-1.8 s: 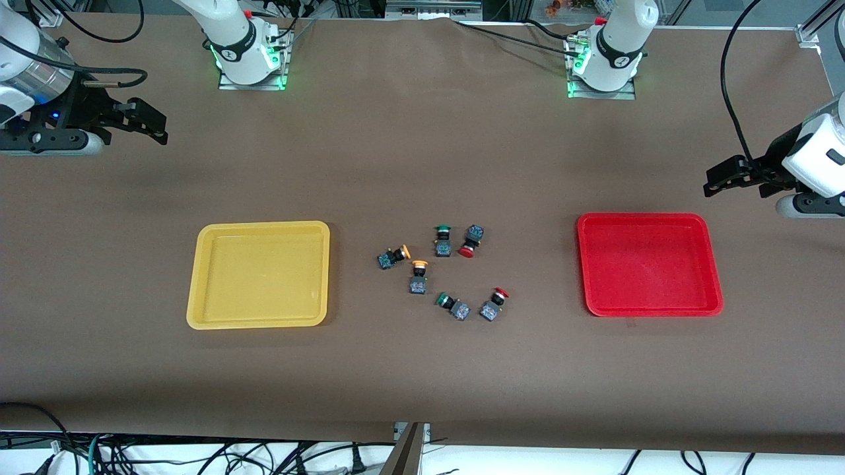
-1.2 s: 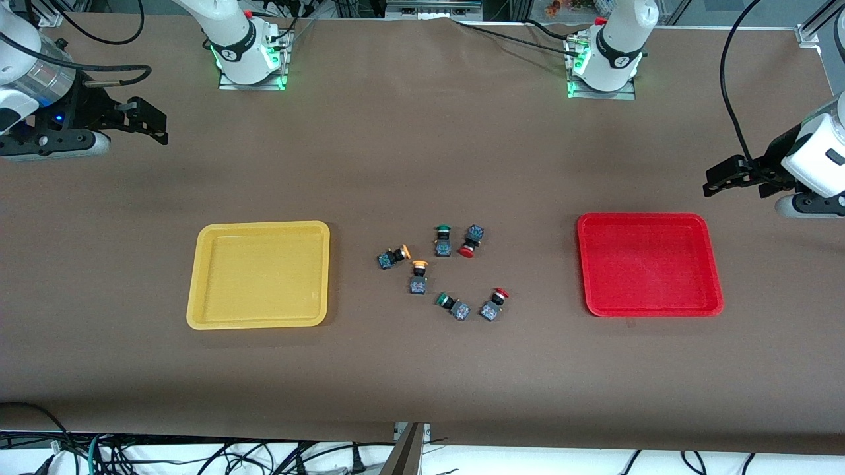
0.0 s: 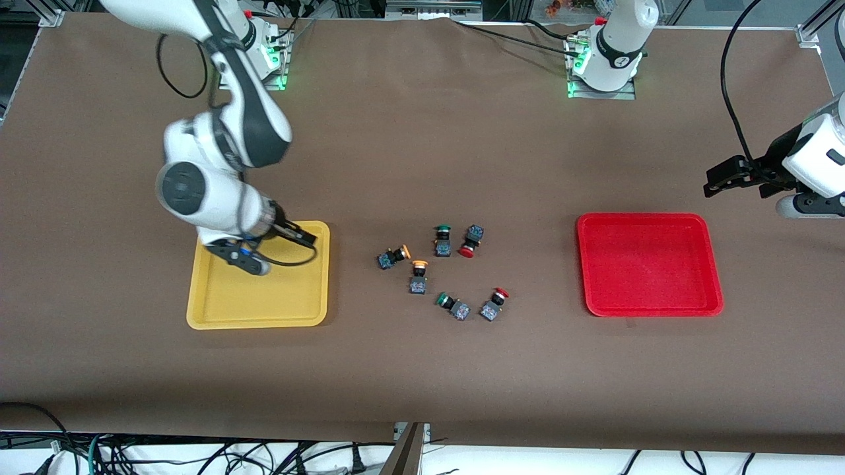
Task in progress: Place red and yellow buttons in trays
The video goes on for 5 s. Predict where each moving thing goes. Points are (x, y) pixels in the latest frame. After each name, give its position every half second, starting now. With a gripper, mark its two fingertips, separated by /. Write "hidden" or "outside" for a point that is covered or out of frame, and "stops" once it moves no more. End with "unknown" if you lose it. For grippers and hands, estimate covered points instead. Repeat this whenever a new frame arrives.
yellow-capped push button: (393, 257) (393, 257) (399, 256) (399, 256) (400, 256) (363, 256) (293, 257) (274, 265) hidden (272, 265) (272, 265)
robot's left gripper: (706, 192)/(758, 192) (683, 198)/(732, 200) (604, 227)/(648, 235) (525, 290)/(563, 302) (485, 293)/(519, 308) (485, 303)/(518, 319) (486, 318)/(507, 330) (489, 324)/(504, 333) (562, 312)/(578, 321) (625, 282)/(638, 293) (615, 280)/(637, 300)
robot's right gripper: (276, 224)/(309, 240) (353, 230)/(376, 253) (371, 239)/(391, 264) (376, 243)/(395, 269) (386, 249)/(404, 272) (363, 259)/(374, 269) (281, 263)/(295, 270) (254, 265)/(276, 275) (304, 265)/(327, 282) (389, 267)/(413, 283) (406, 271)/(429, 286)

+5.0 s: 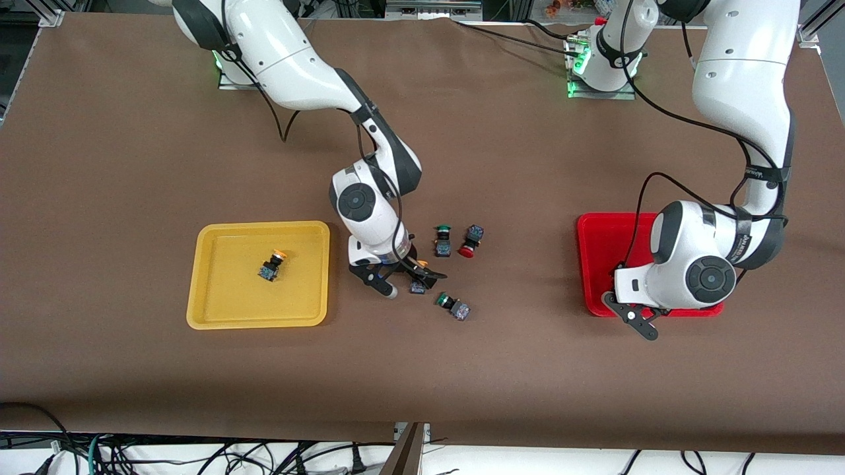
yellow-capped push button: (419, 277) (419, 277) (387, 280) (307, 280) (305, 270) stops
red-capped push button: (471, 240) (471, 240) (471, 240) (471, 240) (471, 240) hidden hidden hidden hidden hidden (669, 276)
robot's left gripper: (615, 280)/(637, 300) (552, 262)/(583, 287) (486, 241)/(517, 259) (465, 225)/(494, 244) (464, 231)/(490, 250) (471, 240)/(483, 250) (546, 235)/(560, 247) (673, 259)/(685, 273) (671, 259)/(692, 288) (669, 221)/(703, 254) (658, 188)/(712, 203)
robot's right gripper: (406, 271)/(429, 286) (412, 274)/(430, 285) (385, 277)/(399, 285) (299, 276)/(315, 283) (288, 264)/(313, 276) (259, 253)/(292, 268) (197, 211)/(240, 217) (124, 172)/(170, 174) (116, 163)/(164, 163) (108, 167)/(158, 167) (113, 181)/(163, 181)

